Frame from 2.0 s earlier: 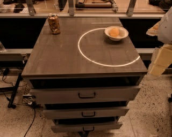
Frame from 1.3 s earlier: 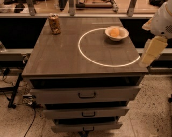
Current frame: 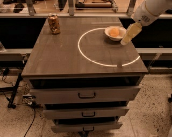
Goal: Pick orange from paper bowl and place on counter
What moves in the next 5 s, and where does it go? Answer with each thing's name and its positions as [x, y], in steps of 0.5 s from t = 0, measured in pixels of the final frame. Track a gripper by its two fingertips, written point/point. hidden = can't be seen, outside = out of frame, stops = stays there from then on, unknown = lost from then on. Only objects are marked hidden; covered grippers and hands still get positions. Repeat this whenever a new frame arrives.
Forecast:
white paper bowl: [116, 33] [116, 33] [116, 33] [117, 33] [118, 32] [115, 29] [113, 32] stops
robot gripper: [123, 44]/[131, 17] [116, 41]/[127, 20] [111, 37]/[121, 24] [110, 35]/[119, 26] [111, 33]/[118, 27] [112, 33]/[118, 27] [110, 34]/[117, 27] [109, 33]/[116, 27] [110, 32]/[115, 27] [109, 33]/[114, 27] [108, 35]/[113, 29]

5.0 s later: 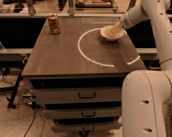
orange: [112, 33] [112, 33] [112, 32] [113, 31] [113, 26] [105, 26] [100, 30] [96, 35] [89, 43] [85, 49] [86, 48]
robot gripper: [108, 35]/[113, 29] [108, 35]/[113, 29] [109, 33]/[113, 28] [109, 32]/[113, 27] [110, 26]/[112, 22] [103, 25]/[105, 21] [99, 29]/[100, 24] [94, 35]/[96, 28] [87, 45]/[89, 37] [83, 53]/[85, 43] [84, 53]/[88, 43]

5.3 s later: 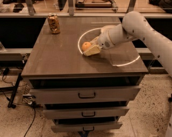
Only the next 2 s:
white paper bowl: [113, 33] [113, 33] [113, 33] [115, 32] [117, 31]
robot gripper: [84, 54]/[89, 43] [85, 57]/[91, 40] [88, 59]/[94, 39] [100, 48]/[109, 29] [113, 37]/[124, 19]

